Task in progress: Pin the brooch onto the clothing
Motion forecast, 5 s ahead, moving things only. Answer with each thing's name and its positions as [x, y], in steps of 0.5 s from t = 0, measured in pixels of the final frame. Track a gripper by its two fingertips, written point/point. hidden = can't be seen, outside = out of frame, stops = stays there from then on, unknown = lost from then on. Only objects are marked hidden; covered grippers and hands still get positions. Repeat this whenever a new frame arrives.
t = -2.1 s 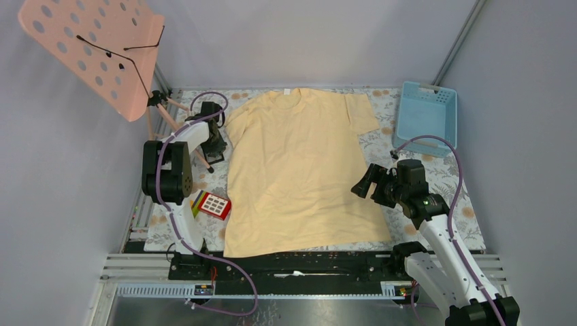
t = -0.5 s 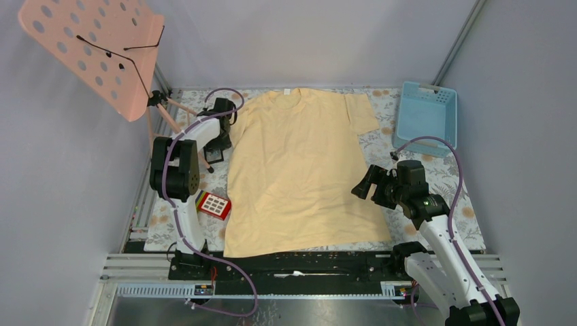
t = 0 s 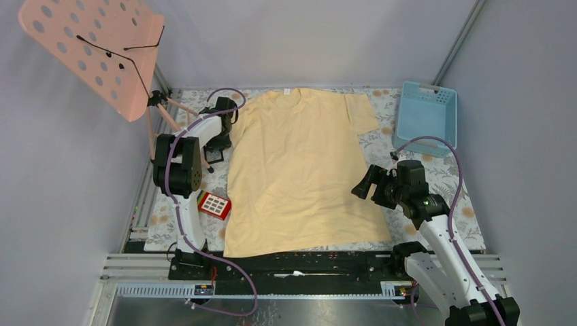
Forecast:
gold brooch: hidden hidden hidden hidden hidden [294, 186] [297, 192] [300, 197] stops
robot's left gripper: [211, 151]/[219, 150] [213, 151]/[216, 151] [213, 149]/[214, 149] [217, 143]/[218, 143] [251, 141]/[251, 141] [282, 173]/[283, 173] [299, 189]/[299, 189] [299, 189]/[299, 190] [300, 188]/[300, 188] [300, 188]/[300, 189] [299, 181]/[299, 192]
robot's right gripper: [352, 191]/[371, 197] [352, 191]/[371, 197] [353, 191]/[371, 197] [354, 192]/[372, 198] [355, 196]/[375, 200] [339, 193]/[351, 193] [313, 197]/[317, 195] [309, 198]/[310, 196] [307, 199]/[308, 197] stops

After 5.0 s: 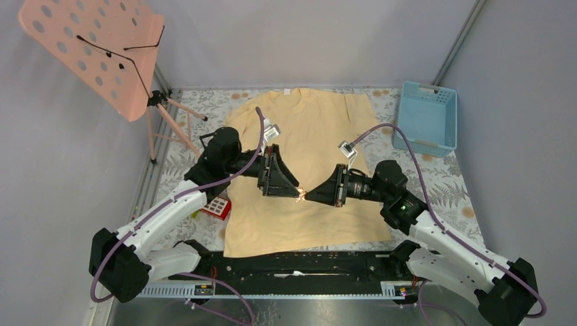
gold brooch: [301, 194] [307, 183] [305, 174] [299, 172] [295, 173] [294, 173] [294, 173] [297, 181] [302, 198] [302, 203] [301, 207]
robot's left gripper: [300, 183]/[300, 193] [290, 171]/[292, 187] [292, 169]/[292, 185] [293, 173]/[293, 182] [294, 174]/[293, 181] [295, 177]/[294, 179] [295, 178]/[295, 179] [293, 179]/[293, 179] [299, 202]/[299, 203] [300, 208]/[300, 208] [300, 210]/[300, 210]
robot's right gripper: [305, 195]/[305, 195] [314, 185]/[314, 185] [308, 175]/[308, 175] [301, 176]/[301, 176] [299, 176]/[299, 176] [298, 176]/[298, 176] [298, 176]/[298, 176] [313, 183]/[322, 171] [310, 205]/[321, 190] [304, 205]/[310, 194] [302, 201]/[304, 197]

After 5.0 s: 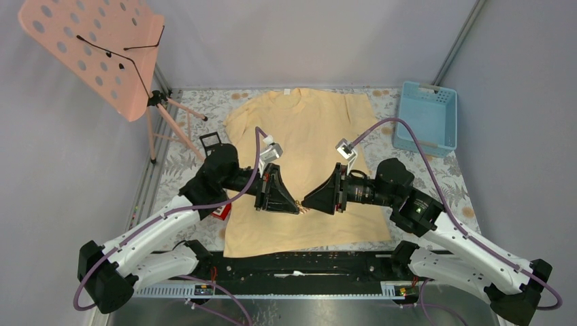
gold brooch: [301, 207] [300, 207] [299, 207] [299, 208] [298, 208] [300, 206] [303, 203] [296, 188] [287, 160] [283, 132] [291, 120]
robot's left gripper: [300, 210]/[300, 210] [300, 210]/[300, 211] [300, 210]/[300, 210] [300, 210]/[300, 210] [299, 211]/[299, 212] [300, 211]/[300, 211] [300, 208]/[300, 209] [296, 193]/[296, 194] [285, 175]/[285, 175] [283, 134]/[284, 134] [291, 124]/[292, 124]
robot's right gripper: [302, 202]/[304, 197] [301, 204]/[302, 200] [300, 204]/[301, 202] [300, 203]/[300, 202] [299, 205]/[299, 204] [298, 206]/[299, 204] [308, 203]/[314, 191] [322, 192]/[336, 187] [318, 161]/[336, 161] [315, 128]/[331, 129] [314, 136]/[328, 136]

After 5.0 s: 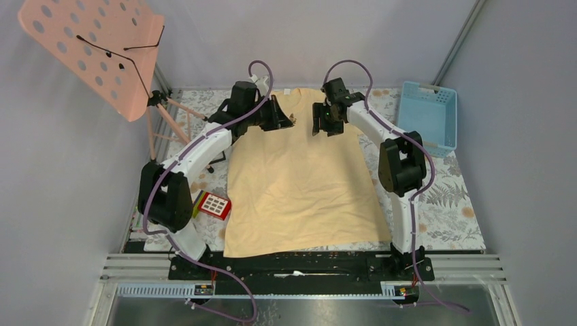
gold brooch: [292, 119] [285, 129] [280, 132] [279, 132] [279, 132] [279, 132] [279, 131] [284, 120] [292, 119] [302, 121] [307, 124]
robot's left gripper: [291, 124]/[292, 124] [284, 134]/[284, 133] [278, 138]/[279, 138] [277, 137]/[278, 137] [277, 137]/[278, 137] [278, 137]/[278, 137] [277, 138]/[277, 138] [284, 122]/[284, 122] [291, 123]/[291, 123] [302, 125]/[303, 125] [307, 130]/[307, 129]
robot's right gripper: [314, 134]/[328, 135] [324, 183]/[340, 182] [334, 225]/[349, 223] [339, 233]/[350, 232] [344, 237]/[345, 237] [350, 257]/[350, 257] [328, 220]/[348, 218] [325, 143]/[341, 144] [328, 133]/[339, 133] [330, 141]/[338, 141] [333, 138]/[336, 138]

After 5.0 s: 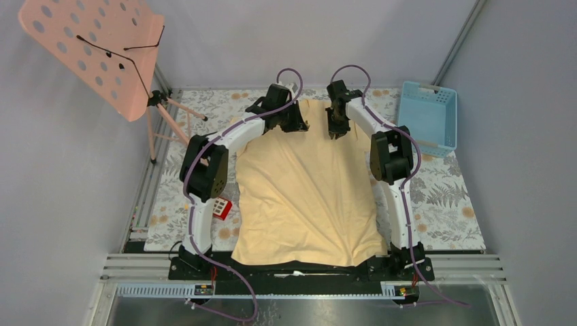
gold brooch: [307, 124] [309, 126] [310, 125] [311, 126] [315, 130] [319, 135] [318, 140] [319, 142] [320, 144] stops
robot's left gripper: [306, 129]/[307, 129] [309, 130]/[309, 130] [309, 130]/[309, 130] [309, 130]/[310, 130] [313, 135]/[314, 135] [319, 137]/[319, 137] [317, 143]/[318, 143] stops
robot's right gripper: [333, 138]/[336, 138] [333, 138]/[337, 138] [333, 141]/[337, 141] [336, 142]/[336, 142] [334, 140]/[334, 140] [332, 138]/[332, 138] [327, 139]/[327, 139] [322, 138]/[322, 138] [322, 143]/[322, 143] stops

